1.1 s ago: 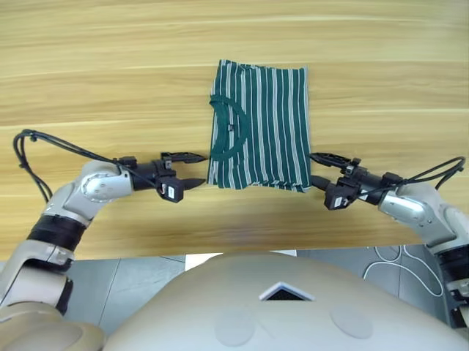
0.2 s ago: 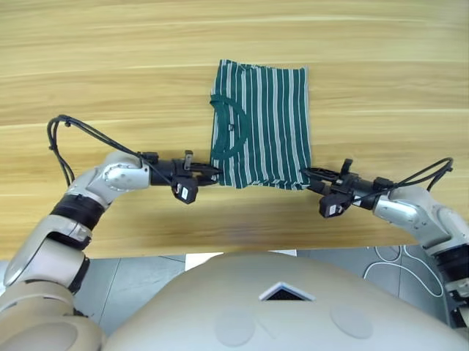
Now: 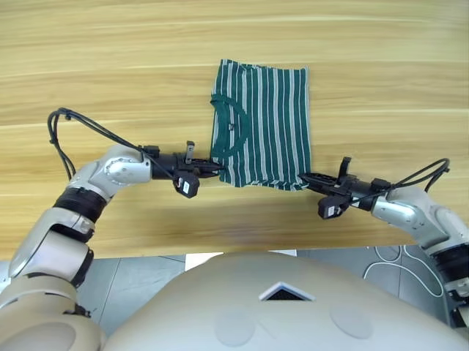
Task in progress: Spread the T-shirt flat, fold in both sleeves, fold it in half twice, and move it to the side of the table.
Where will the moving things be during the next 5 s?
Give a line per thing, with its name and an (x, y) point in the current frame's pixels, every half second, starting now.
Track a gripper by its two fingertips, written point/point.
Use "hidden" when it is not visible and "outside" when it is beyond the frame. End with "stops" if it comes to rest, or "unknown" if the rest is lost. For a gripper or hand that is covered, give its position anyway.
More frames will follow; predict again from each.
green striped T-shirt: (260, 126) (258, 120) (257, 112) (261, 97) (256, 86) (251, 78) (251, 74) (239, 110) (230, 137) (224, 127) (393, 127)
left gripper: (226, 167)/(221, 173) (218, 148)/(217, 153) (214, 123)/(215, 128) (220, 81)/(220, 86) (218, 67)/(219, 72) (207, 64)/(213, 71) (161, 37)/(181, 56) (142, 35)/(167, 47) (125, 33)/(154, 41) (122, 30)/(152, 38) (97, 38)/(127, 41)
right gripper: (298, 175)/(302, 184) (302, 153)/(303, 160) (307, 123)/(306, 129) (314, 70)/(311, 76) (298, 50)/(295, 55) (292, 36)/(281, 47) (296, 8)/(277, 34) (244, 92)/(237, 115) (227, 123)/(223, 147) (231, 94)/(222, 116) outside

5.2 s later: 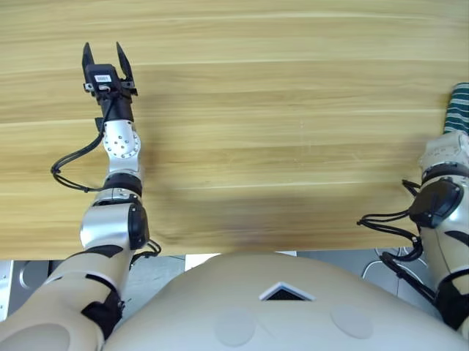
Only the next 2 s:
green striped T-shirt: (461, 127) (459, 131) (460, 138) stops
left gripper: (87, 42)/(117, 42) (146, 34)/(173, 34) (175, 58)/(207, 60) (183, 59)/(219, 64) (184, 59)/(221, 64)
right gripper: outside (468, 6)/(454, 9) (294, 44)/(268, 51) (296, 59)/(264, 70) (298, 60)/(265, 71)

